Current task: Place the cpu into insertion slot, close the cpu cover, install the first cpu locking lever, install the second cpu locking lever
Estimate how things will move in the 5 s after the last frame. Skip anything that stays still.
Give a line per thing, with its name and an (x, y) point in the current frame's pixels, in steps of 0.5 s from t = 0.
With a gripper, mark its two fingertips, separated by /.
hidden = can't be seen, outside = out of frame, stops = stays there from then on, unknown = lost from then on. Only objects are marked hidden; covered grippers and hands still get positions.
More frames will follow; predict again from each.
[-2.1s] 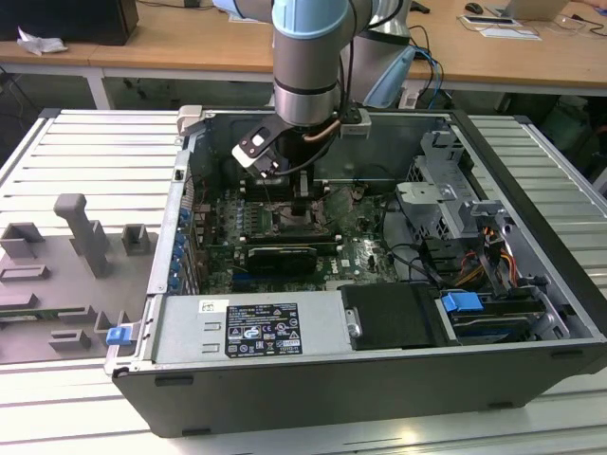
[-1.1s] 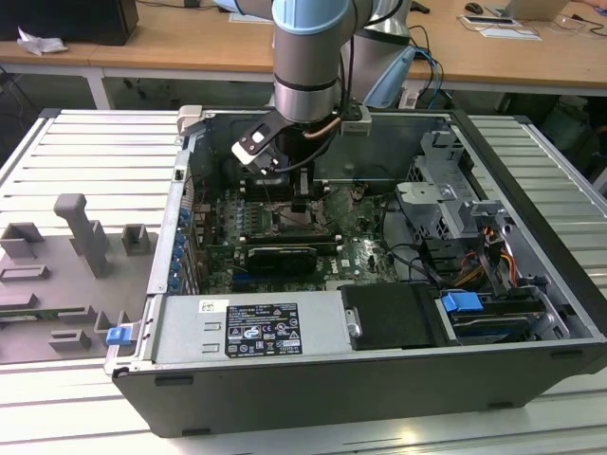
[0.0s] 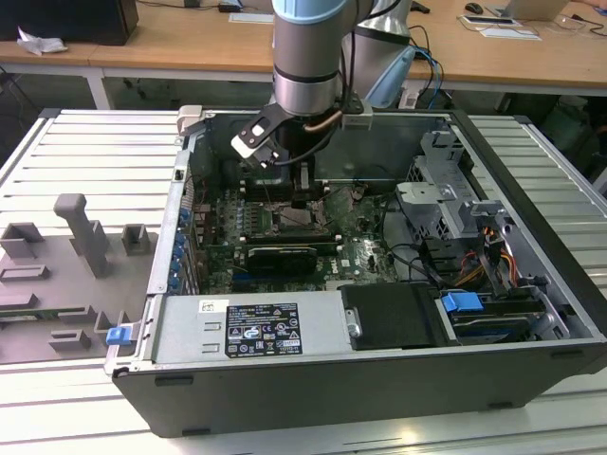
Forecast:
gripper: (300, 208)/(300, 208) (300, 206)/(300, 206) (300, 202)/(300, 202) (306, 200)/(306, 200) (307, 197)/(307, 197) (308, 190)/(308, 189) (309, 189)/(309, 189) (314, 189)/(314, 189) (317, 190)/(317, 189) (322, 191)/(322, 191) (327, 193)/(327, 193)

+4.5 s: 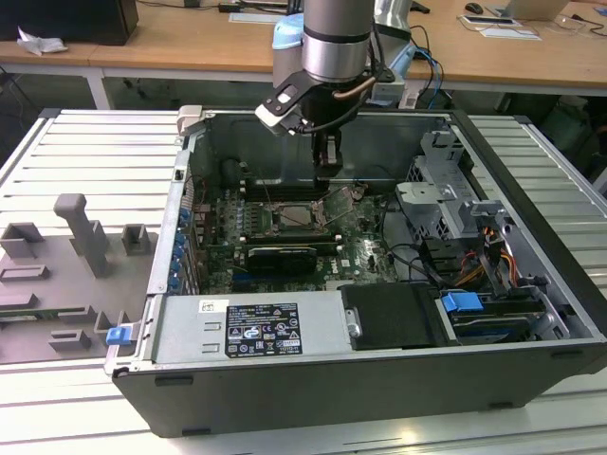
gripper: (322, 191)/(322, 191) (327, 193)/(327, 193) (338, 193)/(338, 193) (347, 194)/(347, 194) (353, 195)/(353, 195) (356, 195)/(356, 195) (361, 195)/(361, 195) (364, 196)/(364, 196) (364, 199)/(364, 199) (359, 199)/(359, 199) (358, 200)/(358, 199)

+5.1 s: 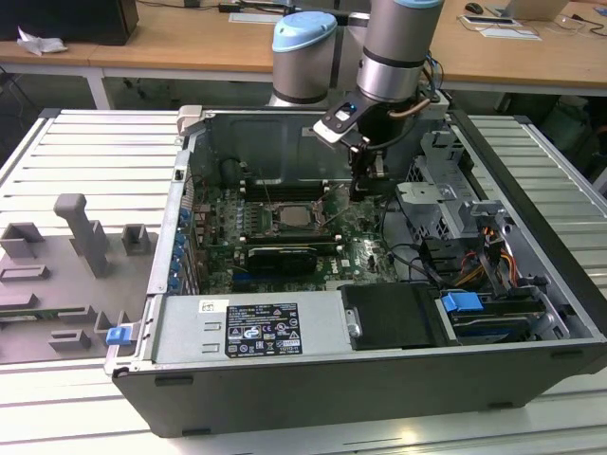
metal CPU socket cover: (333, 205) (332, 204) (330, 203) (328, 202) (323, 201) (320, 201) (316, 201) (312, 202) (308, 204) (303, 207) (298, 211)
gripper: (357, 200)/(357, 199) (354, 200)/(354, 199) (351, 200)/(351, 200) (345, 200)/(345, 200) (338, 201)/(338, 201) (332, 203)/(331, 203) (326, 204)/(326, 204) (321, 206)/(321, 205) (313, 208)/(313, 208) (300, 210)/(300, 209) (289, 212)/(289, 212)

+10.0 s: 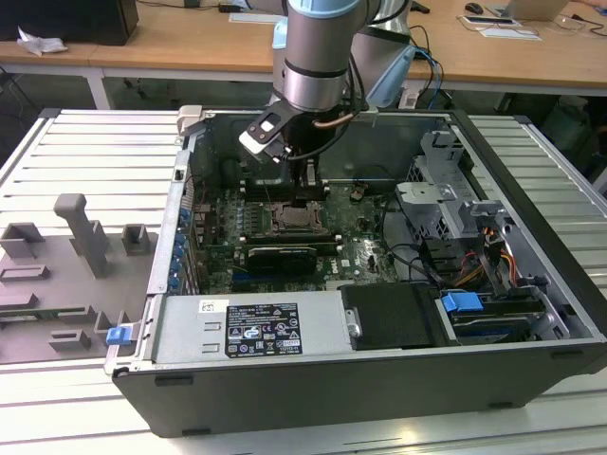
gripper: (299, 208)/(299, 208) (299, 206)/(299, 206) (299, 205)/(299, 205) (299, 205)/(299, 204) (300, 203)/(299, 203) (300, 201)/(300, 201) (300, 200)/(300, 200) (300, 196)/(300, 196) (300, 192)/(300, 192) stops

